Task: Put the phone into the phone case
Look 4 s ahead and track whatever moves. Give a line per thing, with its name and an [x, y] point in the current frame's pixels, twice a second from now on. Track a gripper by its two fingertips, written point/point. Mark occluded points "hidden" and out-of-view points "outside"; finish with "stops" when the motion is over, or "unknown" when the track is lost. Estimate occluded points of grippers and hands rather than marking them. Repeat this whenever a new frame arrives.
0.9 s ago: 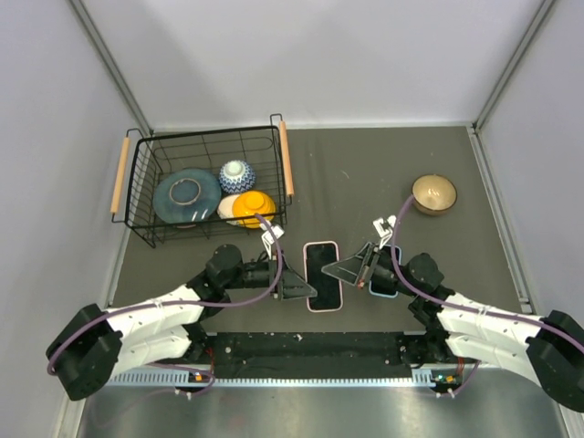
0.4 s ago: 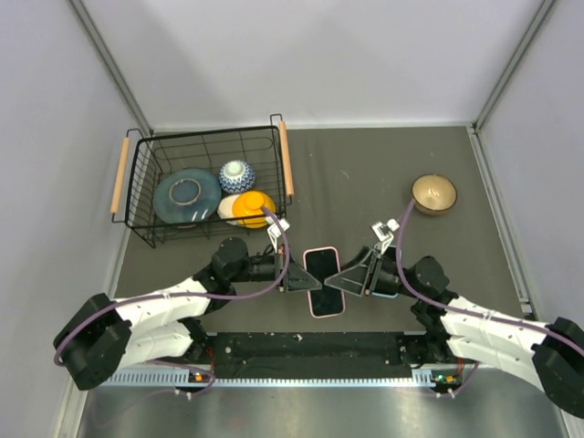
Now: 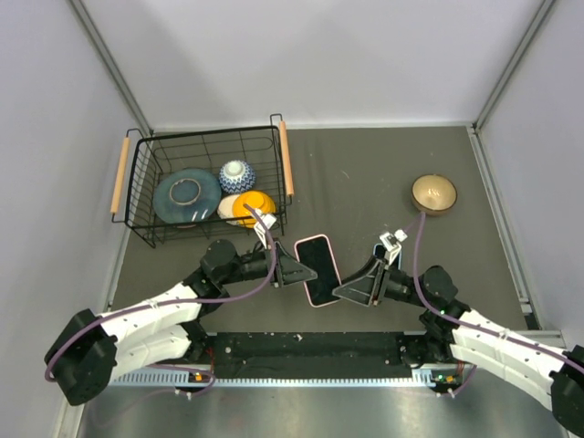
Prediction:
phone in pink case: [318, 270] [318, 271] [318, 277] [321, 279] [328, 280] [333, 283] stops
robot's left gripper: [316, 271]/[316, 272] [316, 270]/[317, 271] [315, 279]/[315, 279] [313, 282]/[318, 286] [287, 249]/[307, 262] [261, 243]/[286, 256] [255, 244]/[280, 259] [244, 231]/[269, 250] [235, 227]/[259, 248]
robot's right gripper: [333, 290]/[332, 286] [332, 286]/[332, 286] [333, 286]/[335, 281] [326, 280]/[326, 280] [338, 282]/[338, 282] [337, 280]/[338, 280] [345, 268]/[353, 270] [367, 248]/[389, 242] [381, 253]/[402, 246]

